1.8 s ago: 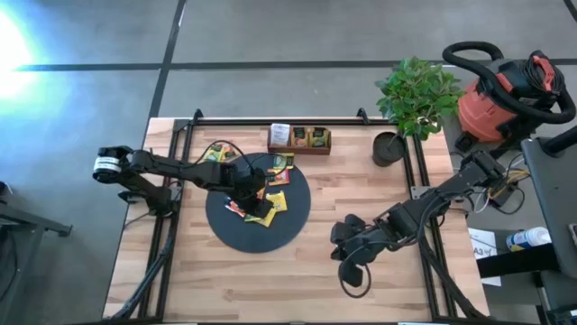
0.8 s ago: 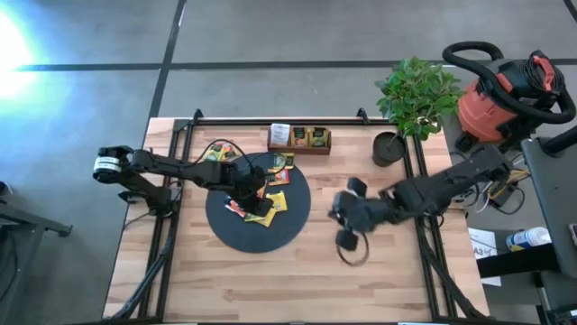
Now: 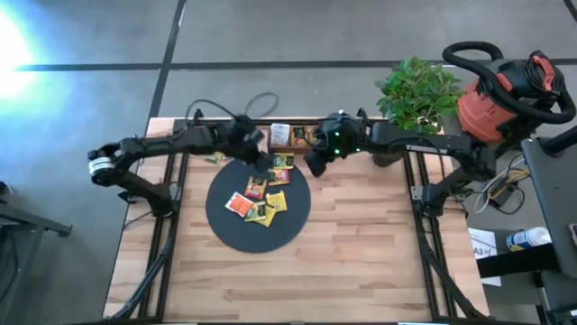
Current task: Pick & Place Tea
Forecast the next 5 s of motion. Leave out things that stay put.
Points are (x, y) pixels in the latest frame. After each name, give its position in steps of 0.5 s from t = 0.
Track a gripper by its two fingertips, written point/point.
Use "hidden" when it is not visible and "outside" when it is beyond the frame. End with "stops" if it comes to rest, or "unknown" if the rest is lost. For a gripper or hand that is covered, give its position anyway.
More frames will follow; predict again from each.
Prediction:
round black mat: (258, 202) (258, 202) (258, 202) (258, 202) (258, 202) (262, 200) (266, 197) (270, 195) (272, 193) (275, 192) (277, 192)
orange and white tea packet: (239, 205) (239, 205) (239, 205) (239, 205) (239, 205) (242, 202) (246, 199) (249, 196) (248, 193) (249, 190) (255, 180)
orange and red tea packet: (256, 188) (256, 188) (256, 188) (256, 188) (256, 188) (260, 185) (263, 183) (267, 180) hidden hidden (275, 178)
orange and red tea packet: (279, 177) (279, 177) (279, 177) (279, 177) (279, 177) hidden hidden hidden hidden hidden (297, 167)
green and yellow tea packet: (255, 211) (255, 211) (255, 211) (255, 211) (255, 211) (260, 209) (264, 206) (268, 204) (269, 203) (272, 202) (275, 201)
yellow tea packet: (277, 201) (277, 201) (277, 201) (277, 201) (277, 201) (281, 199) (285, 197) (288, 194) (290, 193) (293, 192) (296, 191)
yellow tea packet: (265, 215) (265, 215) (265, 215) (265, 215) (265, 215) (269, 212) (273, 210) (277, 207) (279, 206) (282, 205) (285, 205)
robot's left gripper: (271, 163)/(273, 164) (245, 170)/(248, 172) (222, 160)/(226, 162) (223, 207)/(225, 209) (235, 208)/(239, 210) (234, 213)/(237, 214) (237, 209)/(240, 211) (243, 205)/(247, 206) (246, 203)/(249, 203) (252, 201)/(255, 202) (256, 200)/(258, 200)
robot's right gripper: (304, 159)/(305, 158) (290, 160)/(294, 157) (291, 163)/(297, 157) (296, 167)/(300, 161) (292, 170)/(297, 164) (282, 171)/(286, 166) (269, 192)/(273, 190) (262, 193)/(266, 191) (255, 196)/(260, 193) (254, 194)/(257, 191) (254, 185)/(254, 185)

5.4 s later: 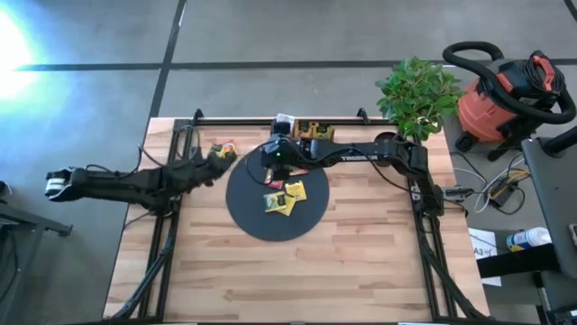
orange and white tea packet: (271, 152) (261, 132) (264, 137) (266, 133) (266, 134) (266, 134) (266, 133) (267, 133) (265, 159) (272, 162) (282, 158)
robot's left gripper: (236, 159)/(237, 157) (242, 137)/(241, 134) (251, 134)/(250, 130) (253, 131)/(252, 128) (257, 128)/(256, 124) (267, 132)/(266, 129) (266, 135)/(266, 134) (265, 132)/(265, 132) (263, 157)/(263, 157) (266, 163)/(266, 163) (279, 156)/(279, 156)
robot's right gripper: (268, 149)/(268, 148) (265, 130)/(265, 130) (265, 136)/(265, 136) (270, 132)/(270, 131) (269, 133)/(269, 133) (270, 133)/(270, 133) (271, 133)/(271, 133) (274, 141)/(273, 136) (289, 154)/(290, 144) (285, 160)/(286, 153) (281, 158)/(281, 151)

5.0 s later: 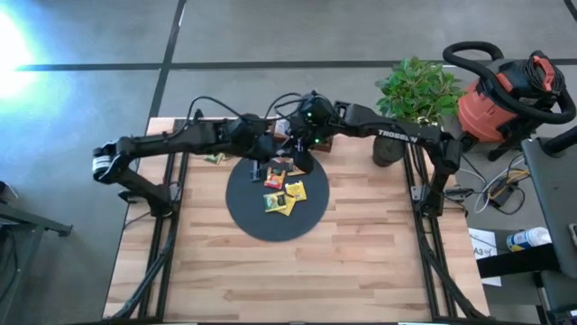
orange and white tea packet: (282, 158) (282, 155) (281, 150) (276, 147) (273, 144) hidden hidden hidden hidden hidden hidden
robot's left gripper: (279, 156)/(279, 156) (280, 155)/(280, 155) (278, 151)/(278, 152) (270, 141)/(272, 148) (272, 140)/(272, 140) (268, 137)/(268, 137) (272, 125)/(272, 125) (277, 125)/(277, 125) (274, 131)/(274, 131) (276, 128)/(276, 128) (273, 121)/(273, 121)
robot's right gripper: (281, 158)/(281, 151) (281, 153)/(281, 151) (282, 150)/(282, 150) (280, 148)/(280, 148) (279, 146)/(279, 146) (285, 137)/(288, 130) (297, 146)/(302, 137) (302, 148)/(307, 141) (304, 149)/(308, 142) stops

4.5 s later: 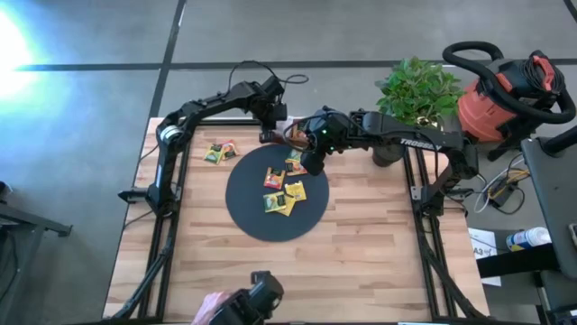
robot's left gripper: (275, 129)/(275, 129) (273, 121)/(273, 121) (272, 125)/(272, 125) (269, 109)/(271, 114) (241, 134)/(244, 139) (259, 179)/(260, 184) (268, 182)/(270, 187) (268, 184)/(269, 189) (269, 186)/(271, 190) (272, 188)/(273, 193) (269, 192)/(271, 196)
robot's right gripper: (305, 149)/(308, 143) (306, 152)/(310, 146) (306, 152)/(310, 146) (305, 152)/(309, 146) (305, 149)/(308, 143) (301, 158)/(304, 153) (296, 170)/(300, 167) (290, 179)/(294, 177) (286, 187)/(291, 184) (281, 186)/(285, 184) (282, 181)/(286, 179)

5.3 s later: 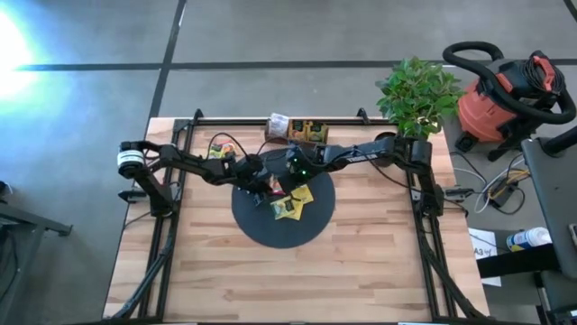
orange and red tea packet: (277, 183) (276, 183) (276, 182) (275, 176) (274, 162) (269, 154) (269, 155) (269, 156) (274, 161) (281, 167) hidden
robot's left gripper: (271, 191)/(273, 196) (271, 191)/(273, 196) (275, 186)/(277, 190) (263, 159)/(265, 163) (259, 159)/(261, 162) (266, 154)/(267, 157) (270, 154)/(270, 156) (268, 156)/(268, 157) (271, 168)/(271, 168) (278, 168)/(278, 169) (284, 167)/(284, 168)
robot's right gripper: (285, 184)/(289, 182) (278, 184)/(282, 182) (280, 181)/(280, 181) (279, 179)/(279, 179) (277, 162)/(277, 162) (274, 153)/(274, 153) (275, 152)/(275, 152) (279, 158)/(279, 157) (280, 162)/(282, 153) (282, 167)/(283, 157) (287, 169)/(288, 162)

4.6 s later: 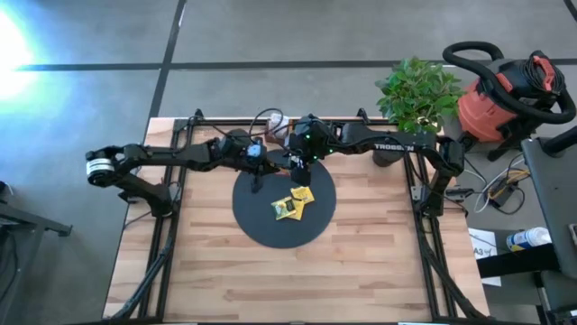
orange and red tea packet: (282, 168) hidden hidden hidden hidden hidden hidden hidden (298, 128) stops
robot's left gripper: (280, 169)/(280, 169) (284, 168)/(284, 168) (286, 165)/(286, 166) (274, 154)/(276, 159) (269, 153)/(271, 158) (266, 155)/(269, 160) (266, 155)/(269, 160) (264, 157)/(267, 162) (275, 166)/(277, 171) (291, 173)/(293, 177) (282, 165)/(285, 169)
robot's right gripper: (283, 167)/(284, 158) (287, 167)/(288, 161) (288, 163)/(288, 163) (295, 143)/(295, 143) (295, 134)/(295, 134) (294, 133)/(294, 133) (297, 133)/(297, 132) (296, 134)/(298, 128) (304, 148)/(309, 143) (309, 170)/(315, 167) (303, 171)/(308, 169)

